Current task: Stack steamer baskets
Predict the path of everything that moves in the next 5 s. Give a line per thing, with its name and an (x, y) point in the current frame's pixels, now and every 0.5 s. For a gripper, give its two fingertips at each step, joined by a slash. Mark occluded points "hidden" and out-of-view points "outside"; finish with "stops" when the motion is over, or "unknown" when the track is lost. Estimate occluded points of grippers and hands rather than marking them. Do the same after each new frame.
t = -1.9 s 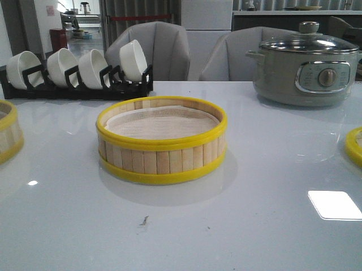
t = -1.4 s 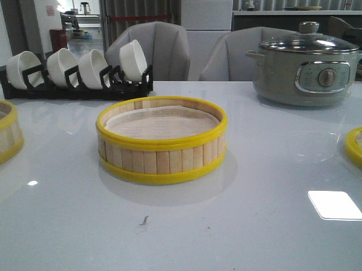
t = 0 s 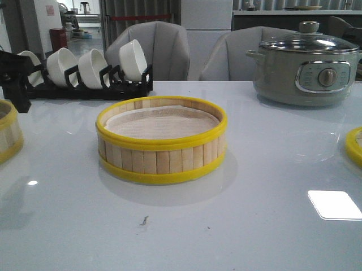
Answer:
bamboo steamer basket with yellow rims: (8, 132) (9, 130) (26, 103) (107, 83) (154, 99) (156, 106) (159, 106) stops
left gripper: (0, 108)/(24, 112) (6, 114)/(22, 117) (47, 86)/(59, 89) (154, 62)/(167, 66) (206, 87)/(219, 92) (210, 99)/(223, 104) (213, 99)/(226, 104) (215, 99)/(228, 104) (206, 81)/(234, 86) outside outside

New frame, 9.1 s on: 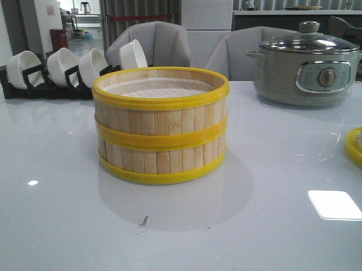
woven steamer lid with yellow rim: (356, 146) (356, 146) (356, 146) (356, 146) (356, 146) (350, 118) (282, 77) (191, 50) (163, 76) stops
right gripper: outside outside outside outside outside outside outside (188, 23)/(204, 24) (157, 54)/(173, 53) (155, 54)/(170, 53) (153, 55)/(169, 54)

